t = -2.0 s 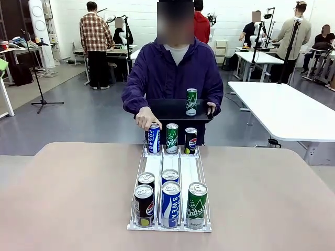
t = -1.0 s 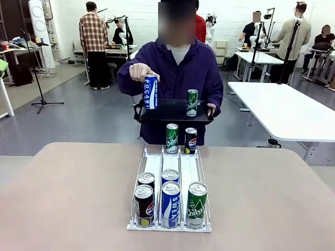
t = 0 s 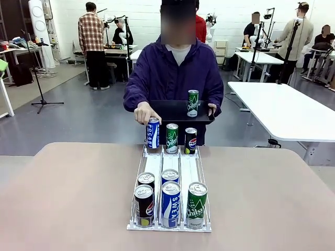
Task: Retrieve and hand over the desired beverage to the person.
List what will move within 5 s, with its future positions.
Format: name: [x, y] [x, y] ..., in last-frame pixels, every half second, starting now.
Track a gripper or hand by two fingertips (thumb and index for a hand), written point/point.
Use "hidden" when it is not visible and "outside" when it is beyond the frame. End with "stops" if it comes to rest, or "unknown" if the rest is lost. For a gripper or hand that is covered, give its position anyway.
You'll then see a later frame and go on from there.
hand on the left: [161, 124]/[146, 124] [150, 117]/[140, 121] [140, 110]/[134, 117] [135, 107]/[131, 115] [135, 107]/[131, 115] outside outside outside outside [135, 101]/[133, 108] outside
robot's left gripper: [6, 69]/[3, 76] [6, 69]/[3, 76] [6, 69]/[3, 76] [14, 73]/[10, 78] [82, 103]/[62, 97] [131, 130]/[101, 127] [138, 129]/[108, 126] [138, 129]/[108, 126] [157, 148]/[126, 143] [176, 163]/[145, 161] [184, 184]/[153, 179]

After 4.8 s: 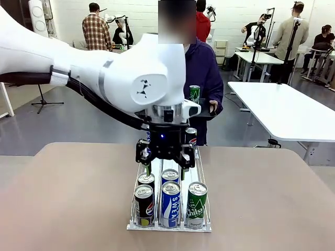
blue Pocari Sweat can: [171, 204] [171, 204] [171, 204] [171, 204] [171, 204] [171, 204] [169, 204] [169, 204] [170, 195] [174, 152] [169, 122]
blue Pocari Sweat can: [170, 190] [170, 190] [170, 190] [170, 190] [170, 190] [170, 190] [170, 190] [170, 190] [170, 197] [170, 204] [170, 204]
robot's left gripper: [182, 176]/[151, 173] [186, 188]/[154, 183] [185, 186]/[154, 182] [183, 184]/[152, 183] [183, 188]/[153, 187] [183, 191]/[153, 189] [173, 195]/[165, 194] [175, 195]/[164, 194] [179, 191]/[160, 189] [189, 133]/[163, 132] [182, 100]/[155, 98]

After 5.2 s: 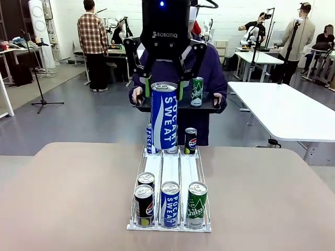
blue Pocari Sweat can: [164, 116] [165, 116] [166, 117] [166, 117] [166, 117] [166, 117] [162, 111] [143, 99] [138, 97] [139, 103] [140, 115]
green Chilsung cider can: [197, 92] [198, 102] [199, 113] [199, 119] [198, 121] [199, 121] [203, 122] stops
black serving tray: [178, 101] [176, 113] [173, 124] [172, 132] [171, 133] [171, 134] [173, 134] stops
hand on the left: [135, 99]/[140, 103] [125, 108]/[132, 115] [116, 118]/[124, 127] [110, 125]/[119, 135] [108, 127]/[117, 136] [108, 127]/[117, 136] [111, 127]/[120, 136] stops
hand on the right: [215, 95]/[215, 105] [221, 107]/[218, 117] [228, 119]/[222, 129] [231, 127]/[223, 137] [230, 129]/[222, 138] [232, 130]/[224, 139] [236, 131]/[227, 141] stops
robot's left gripper: [178, 98]/[152, 96] [179, 99]/[153, 96] [179, 99]/[154, 96] [179, 99]/[154, 96] [179, 99]/[154, 96] [179, 99]/[154, 96] [173, 94]/[149, 92] [148, 84]/[130, 84] [146, 85]/[128, 86] [146, 88]/[129, 89] [149, 106]/[132, 106]

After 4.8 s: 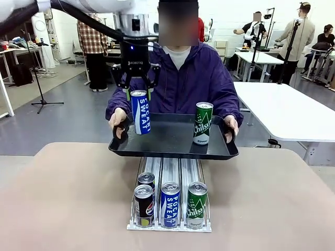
blue Pocari Sweat can: [141, 112] [139, 121] [139, 124] [138, 125] [140, 120] [149, 110] [169, 103] [188, 95] [217, 95] [249, 96] [281, 98]
green Chilsung cider can: [203, 123] [202, 122] [202, 122] [203, 123] [202, 119] [206, 108] [216, 99] [226, 91] [238, 89] [251, 88] [263, 88]
black serving tray: [173, 136] [173, 135] [174, 135] [174, 135] [175, 131] [181, 120] [195, 112] [209, 103] [228, 102] [248, 102] [269, 103]
hand on the left: [111, 128]/[119, 138] [111, 127]/[119, 136] [113, 127]/[121, 137] [114, 128]/[122, 138] [115, 123]/[123, 133] [125, 113]/[133, 122] [146, 105]/[152, 116] [167, 98]/[171, 110] [202, 101]/[202, 110] [240, 105]/[237, 113] [277, 110]/[273, 115]
hand on the right: [237, 133]/[228, 142] [236, 132]/[227, 141] [236, 132]/[227, 141] [236, 132]/[227, 141] [235, 127]/[226, 136] [235, 116]/[228, 124] [237, 105]/[234, 113] [240, 94]/[241, 102] [244, 91]/[245, 98] [248, 90]/[248, 96] [252, 89]/[251, 94]
robot's left gripper: [149, 99]/[132, 99] [148, 109]/[131, 108] [149, 110]/[130, 109] [152, 108]/[126, 107] [153, 105]/[126, 103] [132, 84]/[102, 80] [86, 93]/[56, 89] [65, 98]/[33, 97] [66, 98]/[34, 97] [66, 98]/[34, 97] [54, 98]/[26, 95]

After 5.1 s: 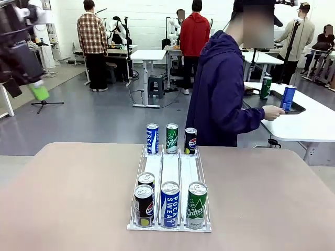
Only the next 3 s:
blue Pocari Sweat can: [288, 98] [299, 108] [306, 114] [307, 114] stops
green Chilsung cider can: [265, 88] [276, 96] [283, 102] [284, 102] stops
black serving tray: [273, 103] [284, 111] [289, 116] [291, 115] stops
hand on the left: [285, 111]/[280, 116] [297, 121]/[296, 127] [305, 127]/[303, 132] [306, 127]/[304, 132] stops
hand on the right: [252, 88]/[251, 93] [262, 97]/[260, 100] [270, 101]/[267, 105] [271, 101]/[268, 105] [273, 101]/[270, 105] stops
robot's left gripper: [44, 99]/[21, 96] [6, 108]/outside outside outside outside stops

